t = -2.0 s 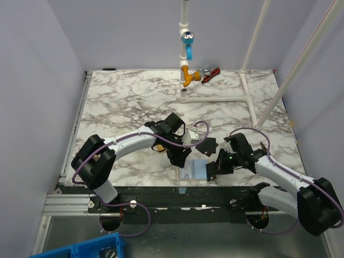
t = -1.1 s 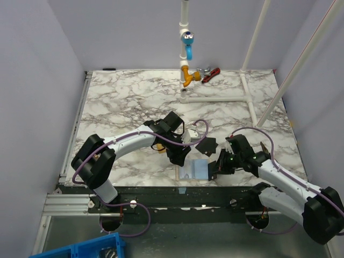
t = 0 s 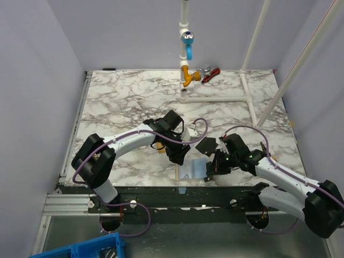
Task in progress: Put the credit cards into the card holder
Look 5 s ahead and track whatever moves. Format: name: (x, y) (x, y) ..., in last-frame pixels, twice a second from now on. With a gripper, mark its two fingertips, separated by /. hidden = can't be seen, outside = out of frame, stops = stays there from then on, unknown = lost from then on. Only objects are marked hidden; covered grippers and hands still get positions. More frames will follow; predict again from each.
black credit card: (209, 172) (202, 170) (193, 171) (197, 172) (197, 168) hidden (197, 164) stops
robot's left gripper: (181, 158)/(183, 164) (181, 159)/(182, 165) (181, 158)/(181, 165) (181, 165)/(183, 171) (184, 158)/(185, 165) (189, 162)/(187, 171) (181, 162)/(177, 169) (180, 165)/(176, 170) (178, 166)/(176, 170) stops
robot's right gripper: (207, 173)/(207, 173) (199, 171)/(199, 171) (192, 172)/(192, 172) (196, 173)/(196, 173) (196, 170)/(196, 170) (194, 168)/(194, 168) (196, 166)/(196, 166) (195, 164)/(195, 164) (195, 166)/(198, 166) stops

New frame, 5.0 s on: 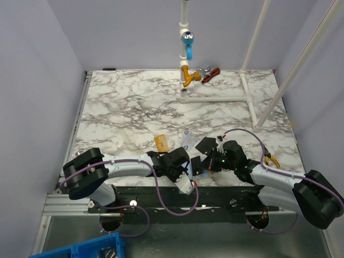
robot's right gripper: (198, 165)/(198, 165) (198, 165)/(198, 165) (197, 166)/(197, 166) (197, 168)/(197, 168) (197, 170)/(197, 170) (198, 171)/(198, 171) (200, 171)/(200, 171) (196, 172)/(196, 172) (196, 171)/(196, 171) (193, 168)/(194, 168) (193, 163)/(202, 166)

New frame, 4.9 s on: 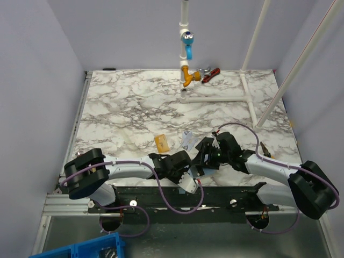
black credit card: (198, 168) (194, 170) hidden hidden hidden (188, 173) hidden hidden hidden hidden hidden
robot's left gripper: (177, 172)/(177, 172) (181, 171)/(180, 171) (180, 171)/(180, 172) (180, 171)/(180, 172) (178, 169)/(178, 169) (178, 160)/(178, 161) (179, 167)/(179, 168) (182, 171)/(182, 171) (185, 169)/(185, 169) stops
robot's right gripper: (192, 163)/(201, 166) (188, 166)/(198, 168) (185, 167)/(195, 168) (183, 168)/(191, 169) (184, 167)/(195, 169) (195, 162)/(207, 165) (204, 170)/(218, 175) (200, 176)/(211, 182) (204, 173)/(214, 178) (207, 169)/(216, 175) (206, 168)/(211, 171)

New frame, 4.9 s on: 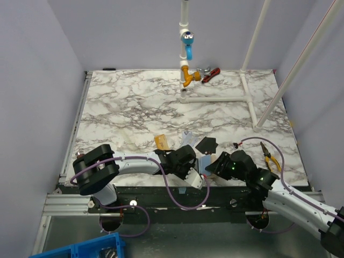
beige card holder with blue sleeves: (198, 168) (197, 165) (197, 158) (188, 153) (183, 144) (182, 142) (183, 149) (184, 165) (184, 169) stops
black credit card: hidden (189, 168) (189, 163) (181, 159) (176, 147) (176, 144) hidden hidden hidden hidden hidden
robot's left gripper: (185, 169)/(185, 169) (183, 164)/(183, 165) (177, 147)/(177, 150) (170, 137)/(171, 139) (172, 143)/(172, 146) (175, 148)/(175, 149) (183, 155)/(183, 157) (180, 162)/(180, 163) (179, 168)/(179, 169) (179, 166)/(179, 168) (183, 171)/(183, 172)
robot's right gripper: (206, 168)/(212, 171) (205, 166)/(205, 166) (202, 159)/(202, 159) (197, 155)/(197, 155) (193, 143)/(193, 143) (188, 142)/(188, 142) (182, 152)/(182, 152) (186, 171)/(186, 171) (185, 171)/(190, 173) (191, 169)/(199, 172) (200, 169)/(204, 170)

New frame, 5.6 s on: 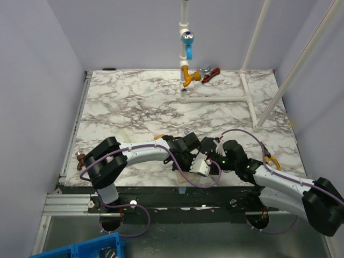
robot's left gripper: (184, 170)/(183, 171) (183, 156)/(182, 160) (172, 119)/(177, 139) (174, 149)/(175, 168) (185, 166)/(183, 181) (187, 177)/(185, 184) (186, 179)/(185, 182) stops
robot's right gripper: (196, 171)/(196, 171) (193, 173)/(193, 173) (196, 174)/(196, 174) (194, 161)/(200, 162) (196, 162)/(205, 163) (195, 163)/(202, 163) (194, 164)/(199, 164) (197, 165)/(201, 165) (200, 165)/(200, 165) (199, 165)/(199, 165) (192, 167)/(192, 167)

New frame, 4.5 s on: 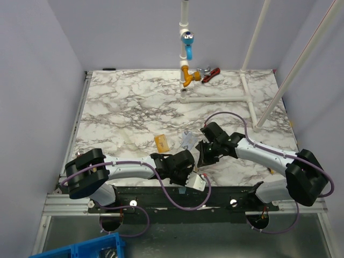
robot's left gripper: (186, 179)/(185, 182) (185, 179)/(184, 182) (185, 179)/(184, 182) (185, 179)/(184, 182) (185, 179)/(184, 181) (184, 178)/(182, 182) (181, 168)/(179, 174) (175, 159)/(174, 165) (168, 153)/(168, 160) (157, 140)/(160, 150) (110, 108)/(126, 116)
robot's right gripper: (198, 166)/(198, 166) (192, 167)/(192, 167) (189, 169)/(189, 169) (187, 170)/(187, 170) (188, 171)/(188, 171) (189, 172)/(189, 172) (189, 172)/(189, 172) (188, 168)/(194, 169) (194, 164)/(196, 164) (194, 168)/(206, 169) (217, 116)/(233, 123)

